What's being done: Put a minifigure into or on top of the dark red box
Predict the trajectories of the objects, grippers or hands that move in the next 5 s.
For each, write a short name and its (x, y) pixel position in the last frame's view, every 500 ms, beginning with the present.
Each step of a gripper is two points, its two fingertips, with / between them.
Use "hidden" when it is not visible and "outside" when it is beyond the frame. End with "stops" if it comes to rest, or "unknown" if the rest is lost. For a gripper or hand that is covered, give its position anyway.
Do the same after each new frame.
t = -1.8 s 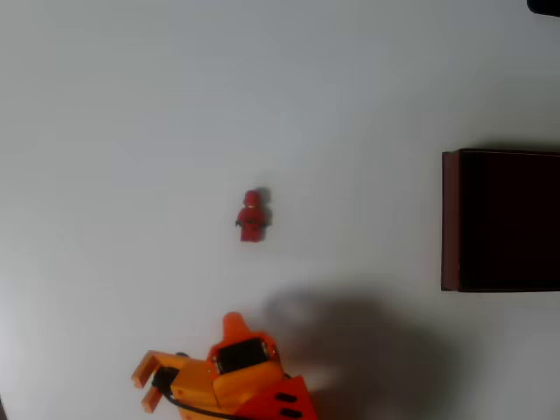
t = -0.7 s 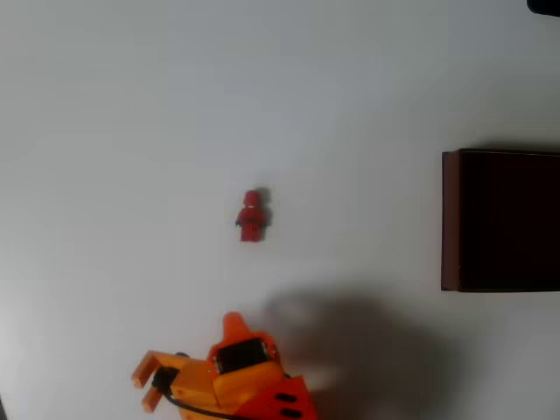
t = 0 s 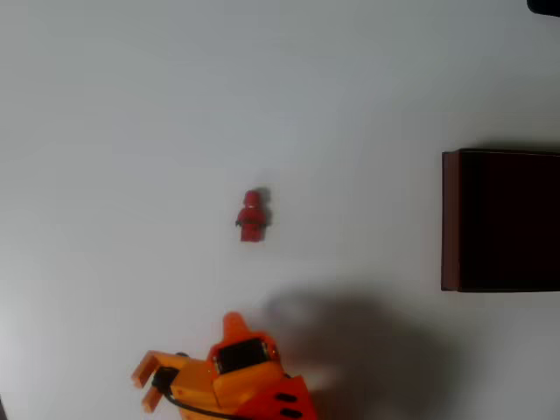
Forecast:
gripper: (234, 320)/(234, 320) (232, 322)/(235, 317) (232, 325)/(264, 322) (213, 304)/(248, 311) (235, 270)/(270, 278) (228, 265)/(262, 271) (228, 251)/(261, 255) (233, 239)/(266, 242) (235, 234)/(268, 237) (233, 230)/(246, 231) (252, 233)/(261, 233)

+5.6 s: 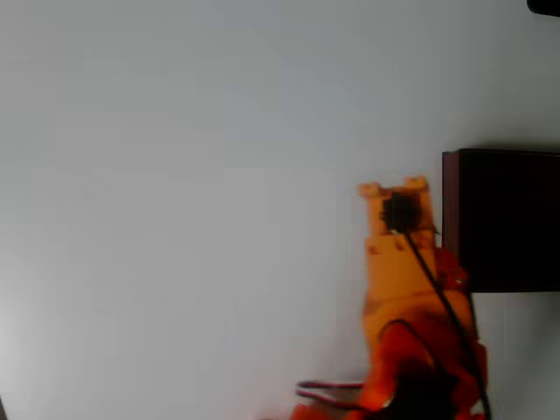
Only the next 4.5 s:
gripper: (414, 256)/(425, 254) (496, 252)/(506, 251) (517, 263)/(545, 260) (411, 268)/(437, 257) (293, 305)/(293, 305) (256, 316)/(256, 316) (220, 328)/(220, 328) (198, 336)/(198, 336) stops

